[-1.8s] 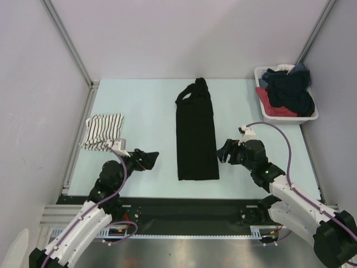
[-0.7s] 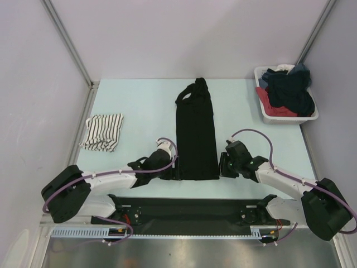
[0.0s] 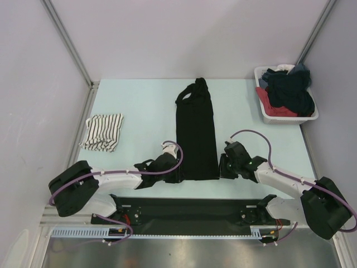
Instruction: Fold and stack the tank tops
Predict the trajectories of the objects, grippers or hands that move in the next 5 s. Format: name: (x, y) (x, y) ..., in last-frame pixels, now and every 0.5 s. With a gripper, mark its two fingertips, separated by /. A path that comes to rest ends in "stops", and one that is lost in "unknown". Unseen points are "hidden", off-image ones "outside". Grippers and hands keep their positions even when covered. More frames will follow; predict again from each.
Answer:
black tank top: (196, 134) (197, 135) (197, 137) (196, 140) (194, 138) (194, 131) (195, 127) (195, 124) stops
robot's left gripper: (180, 177)/(185, 177) (175, 175)/(182, 176) (180, 177)/(180, 177) (176, 189)/(176, 189) (172, 182)/(172, 182) (176, 158)/(176, 158) (176, 137)/(176, 137) (176, 128)/(176, 128) (175, 123)/(175, 123) (163, 125)/(179, 124) (169, 148)/(180, 148)
robot's right gripper: (216, 175)/(219, 176) (217, 178)/(219, 178) (218, 180)/(218, 180) (218, 188)/(218, 188) (215, 178)/(215, 178) (213, 153)/(213, 153) (215, 134)/(215, 134) (214, 127)/(214, 127) (213, 122)/(213, 122) (215, 126)/(223, 128) (212, 144)/(219, 146)

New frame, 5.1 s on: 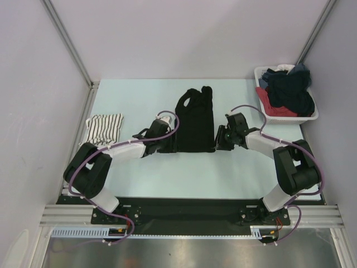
black tank top: (195, 122) (195, 122) (195, 122) (195, 122) (195, 122) (195, 122) (195, 122) (195, 126) (197, 144) (199, 152) (200, 149)
robot's left gripper: (170, 149)/(179, 149) (172, 153)/(177, 153) (170, 151)/(178, 150) (173, 150)/(178, 150) (174, 152)/(177, 151) (169, 152)/(177, 151) (174, 150)/(177, 150) (175, 153)/(175, 153) (174, 174)/(174, 174) (175, 184)/(175, 184) (176, 176)/(176, 176)
robot's right gripper: (212, 147)/(216, 148) (213, 151)/(214, 151) (213, 151)/(214, 151) (213, 151)/(214, 151) (213, 152)/(213, 152) (213, 152)/(213, 152) (213, 152)/(213, 152) (213, 154)/(213, 154) (218, 177)/(218, 177) (224, 185)/(224, 185) (224, 173)/(224, 173)

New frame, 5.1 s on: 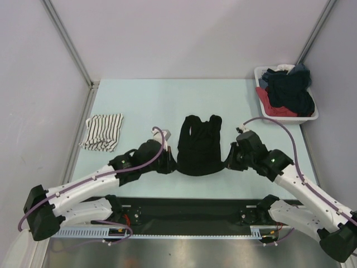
black tank top: (200, 147) (201, 141) (201, 137) (201, 133) (201, 129) stops
robot's left gripper: (178, 166)/(178, 166) (179, 138)/(179, 138) (181, 126)/(181, 126) (182, 116)/(182, 116) (173, 114)/(185, 111) (175, 106)/(182, 105) (192, 114)/(192, 114) (187, 113)/(187, 113) (188, 114)/(189, 114) (191, 141)/(191, 141) (176, 140)/(177, 140)
robot's right gripper: (224, 164)/(224, 164) (226, 136)/(226, 136) (225, 122)/(225, 122) (220, 114)/(220, 114) (216, 110)/(224, 114) (221, 109)/(224, 110) (211, 114)/(211, 114) (211, 113)/(211, 113) (208, 118)/(208, 118) (207, 143)/(207, 143) (217, 138)/(218, 138)

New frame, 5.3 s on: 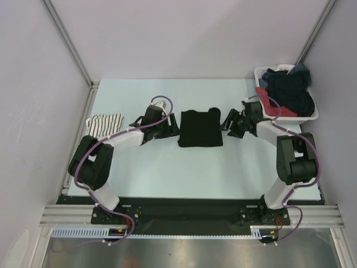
black-and-white striped tank top: (102, 132) (102, 132) (102, 132) (105, 132) (120, 133) (136, 133) (149, 134) (152, 134) stops
robot's left gripper: (168, 135)/(180, 132) (167, 129)/(180, 127) (118, 122)/(132, 118) (111, 130)/(122, 128) (118, 136)/(120, 135) (128, 134)/(128, 134) (166, 138)/(171, 138) (155, 133)/(165, 133) (163, 132)/(163, 132) (158, 145)/(158, 145) (156, 149)/(156, 149)
robot's right gripper: (219, 129)/(227, 133) (219, 126)/(227, 129) (217, 128)/(225, 131) (216, 128)/(224, 131) (217, 129)/(224, 131) (218, 129)/(225, 131) (219, 130)/(226, 133) (209, 125)/(210, 125) (169, 119)/(169, 119) (160, 124)/(160, 124) (163, 123)/(163, 123)

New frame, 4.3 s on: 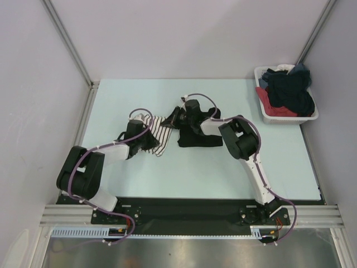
black tank top: (201, 129) (201, 129) (201, 129) (201, 129) (201, 129) (201, 129) (201, 129) (200, 129) (201, 138) (200, 139) (198, 136)
robot's left gripper: (159, 142)/(159, 142) (157, 148)/(157, 148) (143, 141)/(152, 137) (162, 128)/(179, 125) (177, 125)/(193, 123) (180, 128)/(191, 127) (185, 125)/(190, 125) (189, 125)/(189, 125) (193, 130)/(193, 130) (191, 130)/(191, 130) (189, 127)/(189, 127)
robot's right gripper: (161, 125)/(161, 125) (163, 123)/(163, 123) (156, 106)/(159, 108) (198, 99)/(210, 103) (218, 119)/(230, 122) (216, 123)/(225, 125) (213, 121)/(217, 122) (215, 123)/(215, 123) (214, 131)/(214, 131) (212, 131)/(212, 131) (213, 126)/(213, 126)

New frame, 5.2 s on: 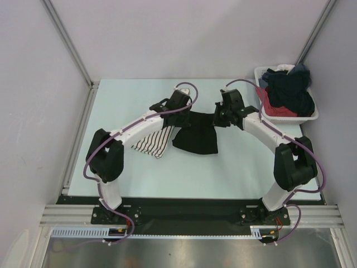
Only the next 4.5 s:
black tank top: (197, 133) (176, 123) (155, 127) (148, 136) stops
robot's left gripper: (187, 124)/(187, 124) (168, 112)/(168, 112) (141, 114)/(141, 114) (141, 125)/(141, 125) (142, 130)/(142, 130) (141, 129)/(141, 129) (139, 126)/(139, 126) (128, 127)/(140, 123) (130, 127)/(144, 122) (146, 148)/(159, 144)
robot's right gripper: (211, 124)/(211, 124) (191, 117)/(191, 117) (163, 120)/(163, 120) (160, 128)/(160, 128) (162, 126)/(162, 126) (165, 130)/(165, 130) (165, 134)/(176, 134) (163, 136)/(177, 135) (162, 125)/(173, 130) (163, 126)/(173, 133)

